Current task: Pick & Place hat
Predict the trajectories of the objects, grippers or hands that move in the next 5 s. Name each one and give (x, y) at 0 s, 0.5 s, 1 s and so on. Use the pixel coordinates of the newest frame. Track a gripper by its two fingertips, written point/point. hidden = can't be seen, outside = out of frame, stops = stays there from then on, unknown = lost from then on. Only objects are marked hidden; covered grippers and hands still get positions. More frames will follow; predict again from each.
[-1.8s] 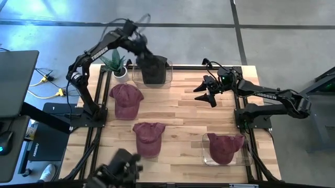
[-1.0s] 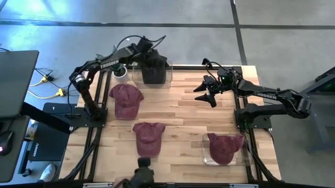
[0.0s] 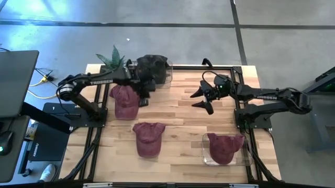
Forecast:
maroon baseball cap: (149, 139) (149, 139) (149, 139) (153, 131) (159, 121) (164, 111) (166, 109) (168, 107) (174, 112) (181, 117) (188, 123)
robot's left gripper: (149, 97)/(149, 98) (148, 121)/(148, 121) (143, 125)/(144, 128) (139, 126)/(141, 130) (147, 118)/(147, 118) (160, 103)/(160, 103) (164, 102)/(164, 102) (166, 98)/(166, 98) (166, 94)/(166, 94) (171, 103)/(169, 109) (180, 109)/(173, 117)
robot's right gripper: (191, 106)/(190, 98) (190, 112)/(188, 103) (191, 116)/(188, 108) (191, 118)/(188, 109) (191, 118)/(188, 109) (187, 114)/(185, 105) (184, 104)/(184, 95) (182, 114)/(178, 106) (183, 117)/(182, 114) (192, 118)/(191, 118) (194, 116)/(194, 116)

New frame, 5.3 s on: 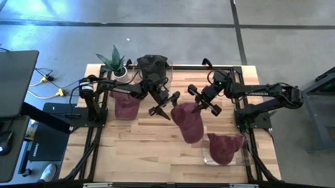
maroon baseball cap: (188, 122) (188, 123) (188, 123) (188, 122) (187, 120) (186, 120) (186, 120) (188, 122) (188, 121) (185, 118) (183, 115)
robot's left gripper: (180, 114)/(171, 120) (179, 117)/(175, 120) (171, 121)/(171, 121) (176, 116)/(176, 116) (179, 109)/(179, 109) (176, 112)/(176, 112) (183, 112)/(177, 117) (178, 120)/(177, 120) (176, 115)/(176, 115) (181, 111)/(181, 111) (183, 110)/(183, 110)
robot's right gripper: (192, 112)/(192, 112) (192, 112)/(191, 112) (201, 118)/(201, 118) (196, 116)/(193, 113) (195, 118)/(191, 115) (199, 120)/(199, 120) (194, 116)/(194, 116) (195, 115)/(194, 115) (196, 117)/(195, 116) (191, 113)/(186, 105) (187, 113)/(183, 104)

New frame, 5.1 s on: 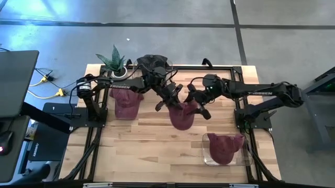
maroon baseball cap: (182, 115) (182, 114) (186, 115) (197, 124) (208, 133) (217, 141) (221, 144) (223, 146) (224, 147) (226, 147) (228, 146)
robot's left gripper: (183, 110)/(183, 110) (182, 110)/(182, 110) (183, 103)/(181, 106) (180, 93)/(177, 96) (178, 97)/(176, 100) stops
robot's right gripper: (186, 115)/(182, 106) (184, 111)/(183, 108) (188, 111)/(188, 111) (196, 123)/(196, 123) (212, 130)/(211, 130) (220, 142)/(220, 142) (225, 149)/(225, 149) (225, 147)/(225, 147) (228, 151)/(228, 150) (230, 146)/(230, 146) (231, 140)/(232, 137)

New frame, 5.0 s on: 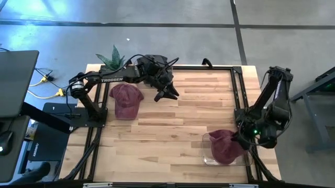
maroon baseball cap: (126, 101) (126, 101) (126, 101) (126, 101) (126, 101) (126, 101) (131, 106) (145, 121) (153, 125) stops
robot's left gripper: (179, 96)/(177, 99) (179, 97)/(178, 100) (179, 97)/(177, 100) (179, 96)/(178, 99) (156, 85)/(157, 89) (124, 96)/(127, 100) (119, 91)/(123, 93) (152, 111)/(153, 113) (160, 102)/(161, 105) (152, 89)/(154, 93) (147, 94)/(148, 97)
robot's right gripper: (231, 139)/(233, 136) (228, 142)/(229, 138) (227, 135)/(227, 134) (221, 129)/(221, 129) (199, 106)/(200, 105) (182, 102)/(182, 102) (182, 104)/(182, 104) (186, 107)/(186, 106) (168, 116)/(168, 112) (162, 118)/(162, 114) (170, 110)/(170, 110)

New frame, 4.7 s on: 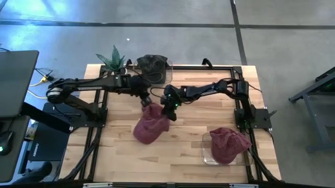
maroon baseball cap: (152, 124) (152, 124) (152, 124) (154, 121) (163, 112) (166, 103) (166, 95) (171, 107) (176, 122) (180, 124) (179, 127)
robot's left gripper: (148, 90)/(150, 93) (152, 100)/(153, 103) (149, 105)/(152, 113) (154, 109)/(155, 109) (165, 98)/(165, 98) (168, 95)/(168, 95) (169, 85)/(169, 85) (167, 97)/(166, 99) (174, 106)/(172, 112) (173, 120)/(169, 125) (169, 121)/(168, 121)
robot's right gripper: (162, 114)/(162, 113) (175, 110)/(175, 109) (179, 110)/(179, 109) (179, 110)/(179, 110) (183, 106)/(183, 105) (183, 114)/(181, 104) (176, 107)/(176, 101) (184, 112)/(183, 111) (187, 115)/(186, 115) (187, 110)/(187, 110) (192, 119)/(192, 119)

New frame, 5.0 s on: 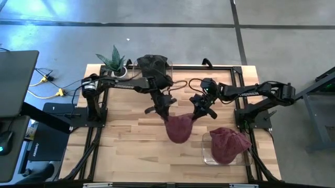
maroon baseball cap: (179, 127) (177, 121) (175, 119) (178, 121) (179, 120) (179, 120) (179, 121) (180, 123) (183, 119) stops
robot's left gripper: (169, 121)/(168, 121) (167, 112)/(167, 112) (173, 108)/(173, 109) (174, 108)/(173, 109) (176, 103)/(173, 110) (176, 113)/(173, 118) (171, 114)/(171, 114) (167, 110)/(166, 110) (177, 104)/(176, 105) (178, 101)/(177, 106) (181, 106)/(181, 112)
robot's right gripper: (192, 119)/(192, 119) (200, 126)/(194, 124) (189, 122)/(184, 116) (188, 118)/(187, 117) (186, 113)/(186, 113) (186, 111)/(186, 111) (193, 119)/(192, 118) (192, 116)/(188, 113) (190, 110)/(189, 105) (188, 110)/(188, 106) (187, 108)/(187, 107)

